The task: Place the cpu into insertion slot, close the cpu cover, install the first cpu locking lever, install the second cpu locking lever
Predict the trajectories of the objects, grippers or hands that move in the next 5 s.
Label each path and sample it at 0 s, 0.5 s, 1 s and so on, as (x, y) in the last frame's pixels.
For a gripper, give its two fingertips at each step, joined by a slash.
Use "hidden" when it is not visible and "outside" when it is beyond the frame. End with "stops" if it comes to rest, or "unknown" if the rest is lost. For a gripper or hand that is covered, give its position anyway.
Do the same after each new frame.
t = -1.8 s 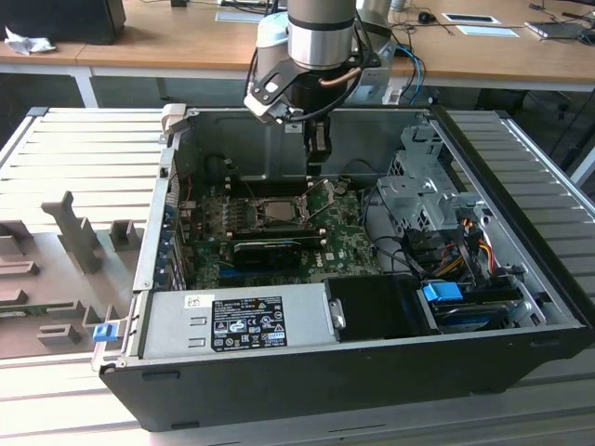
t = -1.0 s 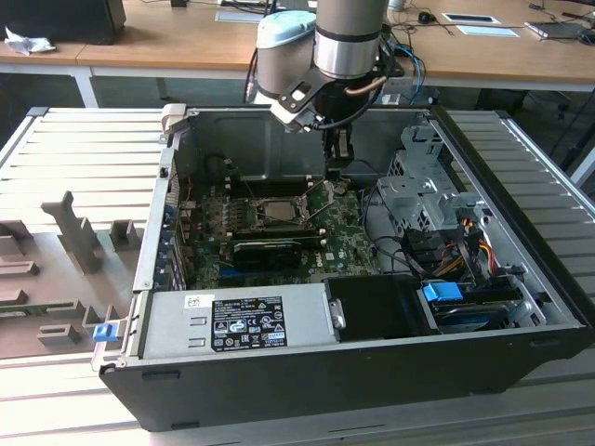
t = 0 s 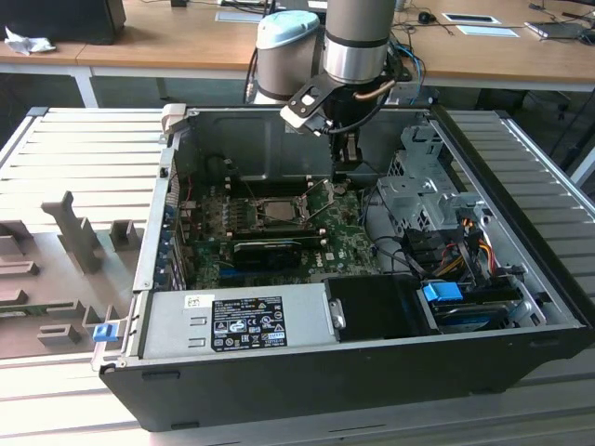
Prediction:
metal CPU socket cover: (317, 199) (317, 199) (317, 199) (317, 199) (315, 198) (314, 198) (311, 197) (308, 197) (305, 196) (301, 197) (296, 198)
gripper: (345, 188)/(345, 188) (349, 192)/(349, 191) (349, 199)/(349, 198) (347, 200)/(346, 199) (342, 199)/(342, 199) (340, 198)/(340, 197) (336, 197)/(336, 197) (329, 198)/(329, 198) (325, 198)/(325, 198) (317, 201)/(316, 200) (307, 207)/(307, 207)

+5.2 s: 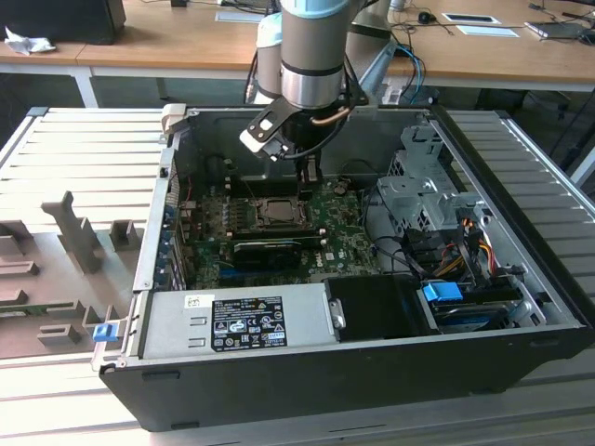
metal CPU socket cover: (295, 198) (286, 204) (282, 207) stops
gripper: (304, 208)/(304, 208) (291, 209)/(291, 209) (286, 209)/(286, 209) stops

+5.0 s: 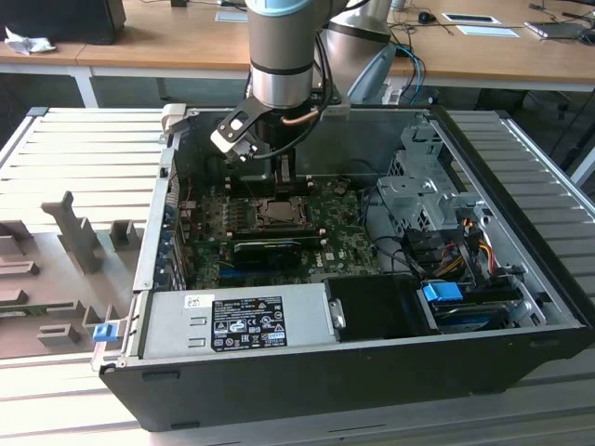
gripper: (286, 207)/(286, 207) (286, 204)/(286, 204) (286, 196)/(286, 196) (286, 193)/(286, 193) (286, 188)/(286, 188) stops

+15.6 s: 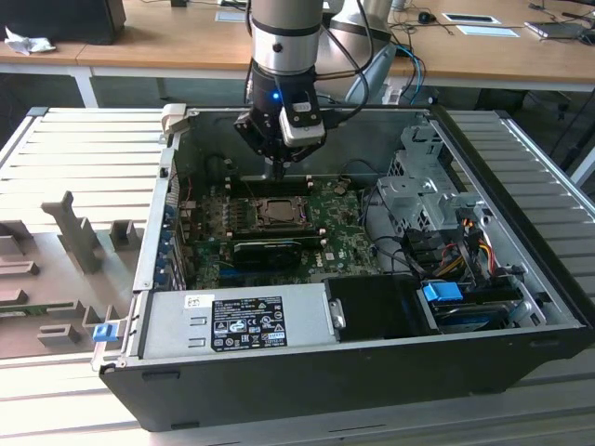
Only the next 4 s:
gripper: (281, 186)/(281, 186) (281, 186)/(281, 186) (281, 186)/(280, 186) (280, 186)/(280, 186) (280, 186)/(279, 187) (274, 187)/(273, 187) (268, 186)/(268, 186) (263, 184)/(262, 184) (258, 183)/(257, 183)

